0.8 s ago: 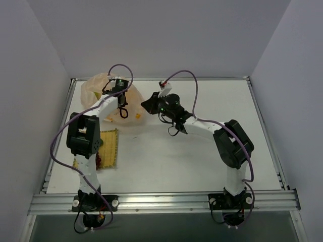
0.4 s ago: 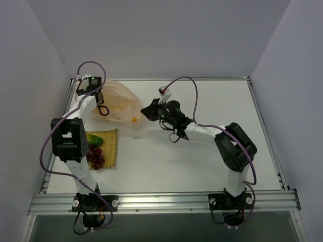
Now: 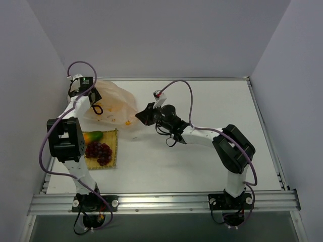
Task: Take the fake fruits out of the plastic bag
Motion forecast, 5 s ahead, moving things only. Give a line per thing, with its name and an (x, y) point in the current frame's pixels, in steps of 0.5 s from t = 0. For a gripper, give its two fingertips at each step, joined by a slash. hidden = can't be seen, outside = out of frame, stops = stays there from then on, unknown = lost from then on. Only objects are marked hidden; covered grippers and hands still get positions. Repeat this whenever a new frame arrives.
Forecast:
translucent peach plastic bag: (105, 103) (104, 102) (103, 103) (102, 104) (102, 103) (99, 103) (105, 99) (114, 99) (122, 98) (124, 98) (120, 96)
green fake pear: hidden hidden hidden hidden hidden hidden (113, 96) (117, 96) (122, 92) (123, 94) (122, 96)
robot's left gripper: (84, 105)/(95, 99) (86, 104)/(98, 96) (89, 100)/(98, 90) (92, 98)/(97, 91) (101, 98)/(103, 94) (105, 98)/(105, 98) (99, 94)/(109, 87) (110, 95)/(122, 89) (117, 85)/(128, 79) (119, 88)/(127, 83) (117, 91)/(125, 85)
robot's right gripper: (135, 115)/(135, 115) (136, 115)/(136, 115) (132, 123)/(132, 123) (127, 128)/(135, 126) (118, 104)/(130, 101) (122, 109)/(122, 109) (123, 107)/(123, 107) (127, 116)/(127, 116) (131, 117)/(131, 117) (137, 117)/(137, 117) (142, 106)/(142, 106)

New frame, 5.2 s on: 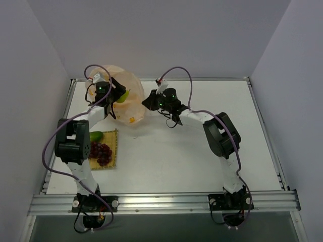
translucent peach plastic bag: (118, 95) (108, 96) stops
green fake pear: (122, 96) (124, 109) (103, 136) (115, 146) hidden hidden hidden hidden hidden (114, 140) (114, 140)
robot's left gripper: (117, 93)/(125, 87) (123, 104)/(129, 98) (95, 130)/(105, 123) (106, 145)/(116, 137) (99, 137)/(109, 128) (102, 139)/(111, 131) (102, 139)/(112, 132) (101, 140)/(114, 130) (99, 130)/(113, 119) (104, 105)/(122, 98) (95, 115)/(115, 116)
robot's right gripper: (141, 102)/(141, 102) (138, 96)/(138, 96) (133, 92)/(141, 92) (135, 99)/(147, 99) (136, 104)/(148, 101) (135, 106)/(147, 103) (135, 106)/(147, 102) (136, 106)/(148, 102) (137, 105)/(150, 101) (157, 96)/(171, 93) (197, 108)/(213, 111)

